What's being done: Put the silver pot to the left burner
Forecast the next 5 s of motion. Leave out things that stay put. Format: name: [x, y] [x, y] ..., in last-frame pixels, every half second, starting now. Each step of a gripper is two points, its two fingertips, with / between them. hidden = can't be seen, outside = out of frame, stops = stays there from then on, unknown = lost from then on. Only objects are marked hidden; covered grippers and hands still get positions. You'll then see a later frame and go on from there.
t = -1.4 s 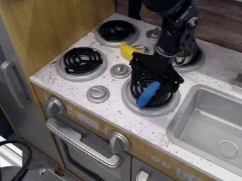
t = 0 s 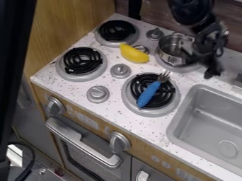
silver pot: [177, 50] [176, 50] [175, 48] [173, 44] [172, 44] [172, 44] [172, 44] [174, 47] [174, 52] [142, 44] [110, 48]
black robot gripper: [184, 64]/[206, 77] [183, 61]/[203, 74] [183, 57]/[202, 71] [183, 55]/[201, 68] [183, 53]/[200, 65] [184, 44]/[202, 57] [181, 51]/[199, 63] [185, 54]/[193, 61] [186, 60]/[191, 65] [155, 54]/[159, 58] [123, 58]/[128, 62]

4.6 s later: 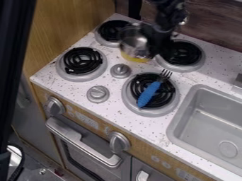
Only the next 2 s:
silver pot: [136, 42] [105, 49] [89, 51] [85, 53] [80, 54]
black robot gripper: [148, 53]/[152, 57] [119, 58]/[123, 62] [104, 58]/[109, 62] [98, 60]/[104, 64] [93, 61]/[99, 67]

